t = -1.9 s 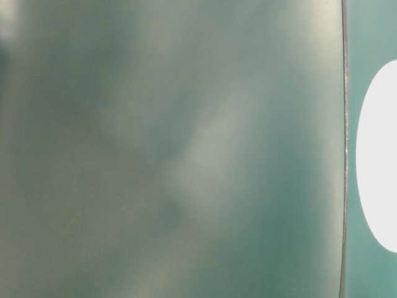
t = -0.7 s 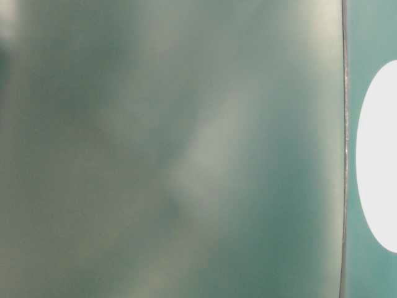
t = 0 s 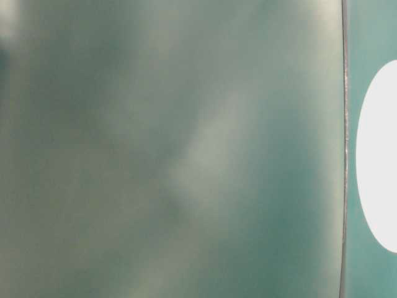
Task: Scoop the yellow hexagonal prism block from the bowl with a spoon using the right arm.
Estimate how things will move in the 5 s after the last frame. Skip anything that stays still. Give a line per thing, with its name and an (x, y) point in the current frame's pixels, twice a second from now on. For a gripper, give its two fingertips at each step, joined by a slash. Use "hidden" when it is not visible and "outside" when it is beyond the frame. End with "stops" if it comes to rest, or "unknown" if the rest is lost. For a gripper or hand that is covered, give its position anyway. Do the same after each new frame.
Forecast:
red plastic spoon: hidden (330, 26) (319, 41) (325, 63) (351, 77) (361, 76) (372, 75) (383, 80) (388, 108) (367, 108) (347, 108)
robot's right gripper: outside outside (280, 12)/(278, 23) (281, 43)/(282, 51) (318, 66)/(317, 73) (332, 73)/(328, 78) (339, 74)/(333, 77) (362, 83)/(354, 84) (363, 114)/(355, 112) (332, 153)/(326, 147) (291, 112)/(290, 113)

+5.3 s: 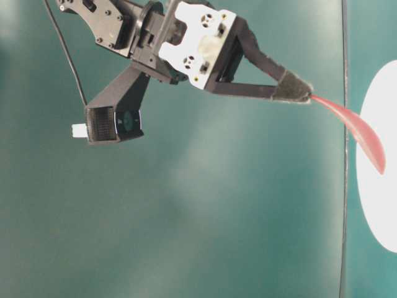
red plastic spoon: (334, 108) (371, 92) (390, 102) (392, 115) (390, 119) (388, 124) (383, 144) (330, 148) (269, 133) (246, 127) (246, 127)
yellow hexagonal prism block: hidden hidden hidden hidden hidden hidden hidden (345, 200) (279, 184) (254, 176) (254, 176)
robot's right gripper: (301, 91)/(302, 91) (353, 76)/(348, 78) (376, 103)/(368, 101) (369, 140)/(360, 134) (381, 138)/(369, 132) (384, 142)/(372, 136) (375, 144)/(364, 138) (299, 139)/(297, 134) (226, 111)/(231, 110) (209, 107)/(216, 107) (209, 107)/(216, 107)

